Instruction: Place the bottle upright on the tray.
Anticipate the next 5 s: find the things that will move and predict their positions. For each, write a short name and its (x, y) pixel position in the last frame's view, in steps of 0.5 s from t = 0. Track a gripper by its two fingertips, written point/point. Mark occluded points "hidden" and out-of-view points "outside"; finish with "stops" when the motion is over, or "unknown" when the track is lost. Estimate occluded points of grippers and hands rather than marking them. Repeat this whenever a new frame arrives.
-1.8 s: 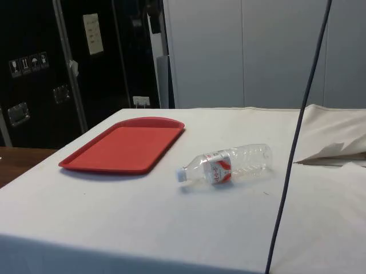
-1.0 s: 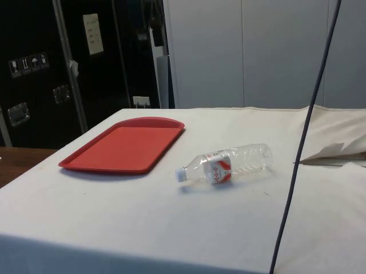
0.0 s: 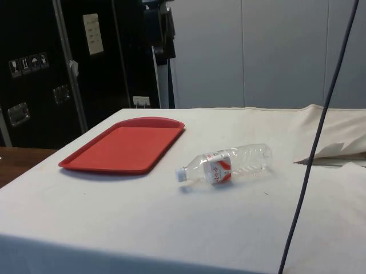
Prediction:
black robot gripper: (162, 64)/(170, 58) (169, 75)/(175, 67) (176, 86)/(180, 77) (183, 100)/(185, 90) (189, 114)/(189, 101) (193, 126)/(193, 113) (197, 130)/(195, 116) (198, 132)/(196, 118) (201, 137)/(199, 123) (208, 143)/(205, 128) (212, 151)/(208, 135)

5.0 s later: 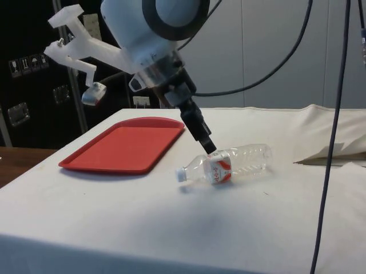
clear plastic water bottle: (226, 164) (226, 164) (226, 164) (226, 164) (226, 164) (226, 164) (227, 164) (227, 165) (228, 164) (229, 164) (227, 146)
black robot gripper: (212, 151)/(208, 135) (216, 158)/(212, 140) (215, 162)/(210, 143) (213, 166)/(209, 146) (212, 172)/(208, 152) (217, 175)/(213, 155) (226, 178)/(220, 157) (226, 178)/(221, 158) (227, 174)/(222, 158) (227, 170)/(224, 159) (225, 152)/(221, 142)

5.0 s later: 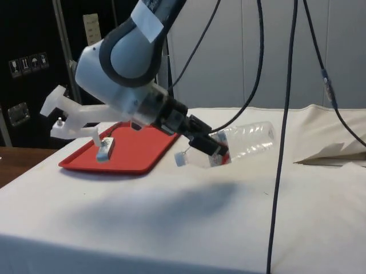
clear plastic water bottle: (227, 146) (226, 126) (217, 123) (210, 124) (203, 121) (197, 118) (191, 119) (185, 122) (178, 126) (171, 127) (164, 127)
black robot gripper: (225, 152)/(221, 142) (223, 131)/(220, 122) (215, 128)/(212, 119) (206, 129)/(204, 119) (200, 125)/(197, 116) (193, 122)/(191, 112) (187, 122)/(186, 113) (181, 125)/(180, 115) (173, 128)/(173, 118) (166, 129)/(167, 119) (159, 129)/(161, 119)

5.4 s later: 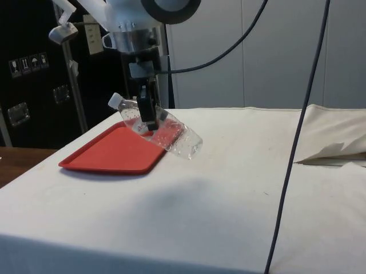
clear plastic water bottle: (158, 127) (153, 118) (147, 108) (143, 99) (137, 91) (130, 86) (121, 82) (113, 77) (106, 73) (103, 69) (102, 70)
black robot gripper: (153, 128)/(156, 119) (148, 119)/(151, 111) (144, 109)/(147, 102) (139, 100)/(142, 93) (133, 93)/(137, 86) (126, 88)/(130, 82) (117, 84)/(122, 78) (108, 79)/(113, 73) (101, 73)/(106, 68) (98, 70)/(104, 65) (97, 71)/(104, 67)

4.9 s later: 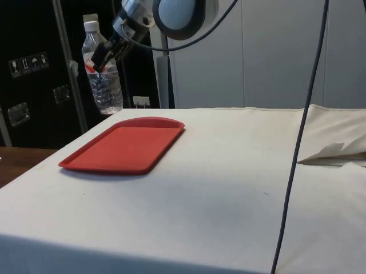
clear plastic water bottle: (102, 69) (102, 74) (101, 74) (106, 77) (110, 83) (113, 90) (117, 96) (119, 101) (118, 103) (116, 107) (115, 111)
black robot gripper: (97, 70)/(104, 66) (97, 75)/(104, 70) (97, 74)/(104, 70) (102, 77)/(108, 73) (105, 84)/(112, 80) (109, 90)/(115, 86) (113, 96)/(119, 91) (115, 101)/(121, 96) (114, 103)/(120, 98) (112, 107)/(119, 102) (111, 111)/(117, 106)

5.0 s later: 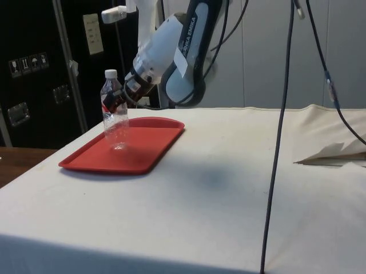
black robot gripper: (111, 111)/(117, 106) (110, 111)/(117, 106) (110, 110)/(116, 106) (110, 111)/(116, 106) (110, 112)/(116, 107) (108, 112)/(117, 107) (102, 113)/(120, 105) (102, 113)/(120, 105) (102, 113)/(120, 105) (104, 112)/(122, 103) (108, 107)/(125, 100)

